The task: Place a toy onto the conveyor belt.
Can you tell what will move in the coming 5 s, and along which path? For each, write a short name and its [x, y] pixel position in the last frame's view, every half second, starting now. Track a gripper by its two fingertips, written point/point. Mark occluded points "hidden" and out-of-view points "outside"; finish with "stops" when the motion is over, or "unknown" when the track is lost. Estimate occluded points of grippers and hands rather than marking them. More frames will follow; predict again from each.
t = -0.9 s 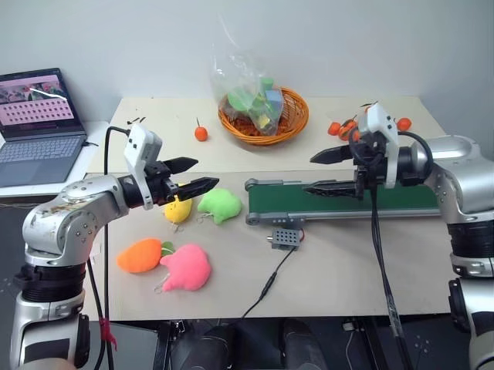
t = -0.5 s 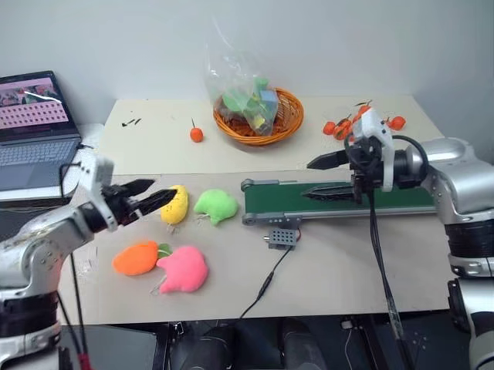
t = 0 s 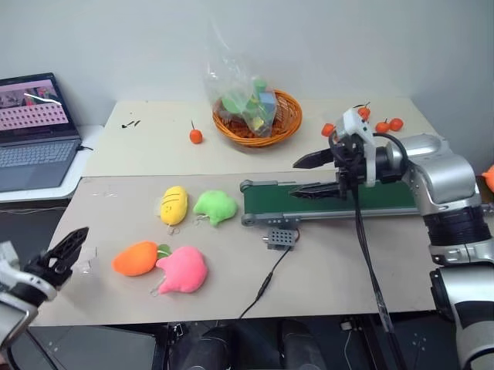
orange carrot plush toy: [139, 258] [137, 259] [144, 256] [139, 249] [121, 224] [142, 200] [203, 183] [243, 183] [252, 198] [265, 199] [307, 197]
left gripper: [88, 227]/[83, 230] [108, 253]/[110, 274] [131, 244]/[129, 266] [132, 247]/[128, 254] [120, 227]/[115, 220] [148, 206]/[146, 199] [207, 191]/[209, 185] [244, 191]/[248, 186] [250, 203]/[255, 201] [246, 211]/[254, 193] [238, 207]/[234, 183]
right gripper: [293, 166]/[288, 193] [293, 167]/[290, 193] [299, 165]/[295, 193] [299, 164]/[296, 192] [297, 166]/[293, 194] [299, 169]/[295, 197] [308, 173]/[301, 200] [316, 177]/[306, 204] [316, 178]/[306, 204] [316, 178]/[307, 205] [320, 177]/[310, 203]

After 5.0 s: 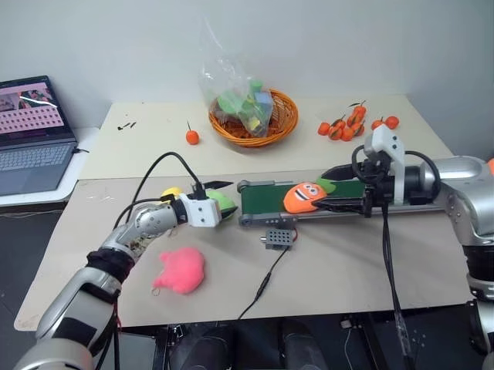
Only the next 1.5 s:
orange carrot plush toy: [307, 197] [347, 195] [386, 193] [424, 190]
left gripper: [238, 207]/[234, 183] [228, 201]/[221, 179] [218, 194]/[209, 174] [211, 188]/[198, 171]
right gripper: [320, 177]/[310, 203] [317, 174]/[309, 201] [314, 170]/[307, 198] [311, 167]/[306, 195]

